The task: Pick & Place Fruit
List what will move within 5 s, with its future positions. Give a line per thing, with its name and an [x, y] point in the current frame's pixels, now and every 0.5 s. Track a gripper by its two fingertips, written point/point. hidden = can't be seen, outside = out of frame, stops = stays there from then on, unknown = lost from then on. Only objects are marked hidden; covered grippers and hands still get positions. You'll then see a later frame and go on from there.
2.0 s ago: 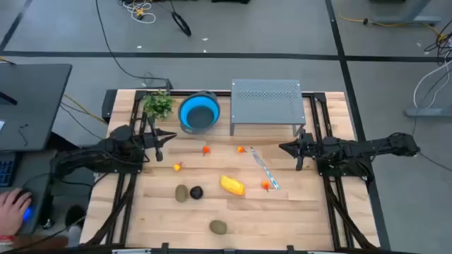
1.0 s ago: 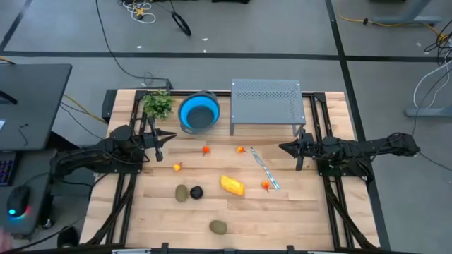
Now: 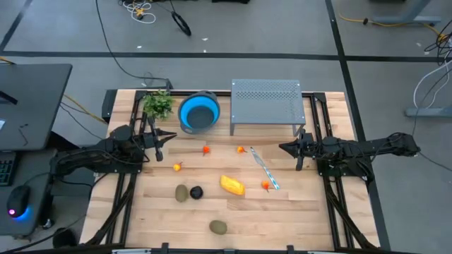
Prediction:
robot's left gripper: [177, 134]/[177, 135] [177, 134]/[177, 135] [177, 134]/[177, 135] [177, 134]/[177, 135] [177, 133]/[177, 134] [177, 133]/[177, 134] [178, 140]/[178, 142] [176, 136]/[176, 137] [178, 133]/[178, 134] [188, 142]/[189, 146] [181, 155]/[183, 162]
robot's right gripper: [279, 146]/[279, 146] [279, 146]/[279, 146] [279, 146]/[279, 146] [279, 146]/[279, 146] [279, 146]/[279, 146] [278, 153]/[278, 153] [279, 146]/[279, 146] [282, 135]/[282, 135] [280, 138]/[280, 138] [277, 140]/[277, 140] [275, 146]/[275, 146]

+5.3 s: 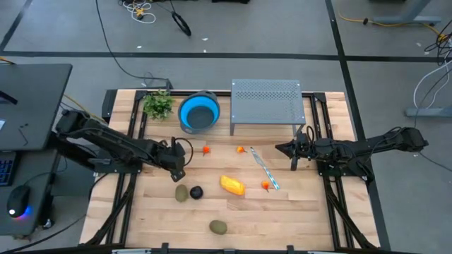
blue and gray colander: [198, 112] [198, 112] [198, 112] [198, 112] [198, 112] [198, 112] [198, 112] [198, 111] [198, 114] [201, 123] [204, 133]
robot's left gripper: [176, 158]/[181, 166] [172, 158]/[178, 167] [178, 153]/[185, 161] [190, 135]/[195, 145] [199, 120]/[204, 129] [204, 120]/[209, 129] [202, 120]/[207, 129] [201, 122]/[206, 129] [202, 126]/[202, 126] [203, 134]/[203, 134] [203, 154]/[203, 154]
robot's right gripper: [275, 146]/[275, 146] [275, 146]/[275, 146] [275, 145]/[275, 145] [275, 145]/[275, 145] [275, 144]/[275, 144] [276, 142]/[276, 142] [276, 143]/[276, 143] [276, 143]/[276, 143] [276, 142]/[276, 142] [275, 142]/[275, 142] [261, 147]/[261, 147]

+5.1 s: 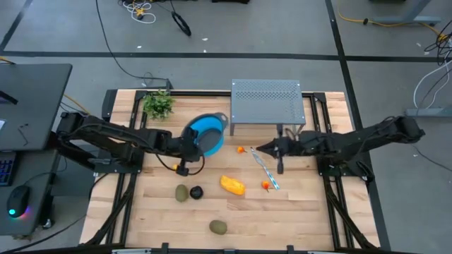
blue and gray colander: [205, 135] [207, 141] [205, 148] [209, 152] [214, 149] [223, 134] [241, 113] [249, 96] [252, 93] [254, 94] [255, 97]
robot's left gripper: [202, 154]/[202, 154] [201, 162]/[201, 162] [199, 169]/[199, 169] [201, 172]/[201, 172] [207, 167]/[207, 167] [217, 155]/[217, 155] [233, 130]/[233, 131] [243, 114]/[243, 114] [244, 109]/[244, 110] [245, 111]/[244, 113] [245, 108]/[243, 114]
robot's right gripper: [256, 150]/[256, 149] [232, 158]/[231, 158] [225, 165]/[225, 164] [221, 178]/[220, 170] [226, 176]/[227, 166] [245, 182]/[245, 171] [252, 188]/[251, 178] [255, 196]/[254, 186] stops

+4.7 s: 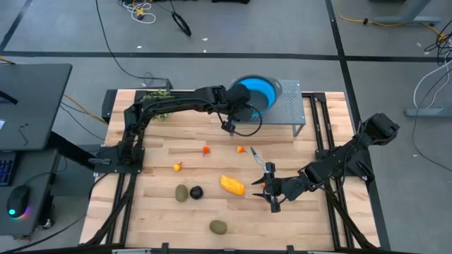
robot's left gripper: [245, 110]/[244, 114] [247, 109]/[244, 117] [248, 108]/[245, 118] [237, 103]/[236, 114] [219, 114]/[221, 122] [216, 121]/[217, 127] [214, 121]/[216, 127] [215, 123]/[216, 130] stops
robot's right gripper: [253, 194]/[252, 185] [252, 193]/[252, 184] [252, 193]/[252, 184] [252, 192]/[252, 182] [253, 184]/[254, 174] [259, 171]/[262, 164] [265, 169]/[269, 163] [262, 175]/[265, 167] [259, 169]/[262, 162] [265, 180]/[269, 172] [275, 183]/[280, 176]

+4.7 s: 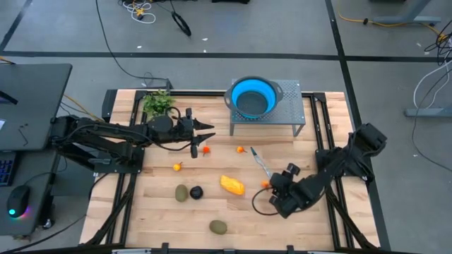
robot's right gripper: [272, 184]/[276, 176] [273, 182]/[278, 175] [271, 182]/[276, 176] [267, 182]/[272, 176] [277, 175]/[282, 169] [275, 177]/[280, 171] [274, 176]/[279, 170] [266, 177]/[271, 171] [266, 173]/[272, 167] stops

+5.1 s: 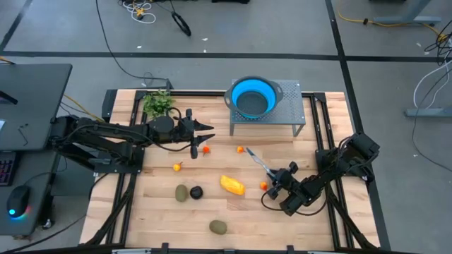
knife with blue patterned handle: [263, 165] [262, 167] [263, 165] [273, 159] [282, 147] [287, 138] [289, 126] [290, 116] [289, 107] [289, 104] [285, 101]
robot's right gripper: [268, 173]/[271, 170] [269, 172]/[270, 170] [270, 170]/[271, 169] [278, 163]/[279, 162] [290, 154]/[292, 153] [295, 147]/[297, 146] [294, 137]/[296, 136] [293, 127]/[295, 126] [290, 117]/[292, 117] [289, 115]/[291, 115] [284, 110]/[286, 110]

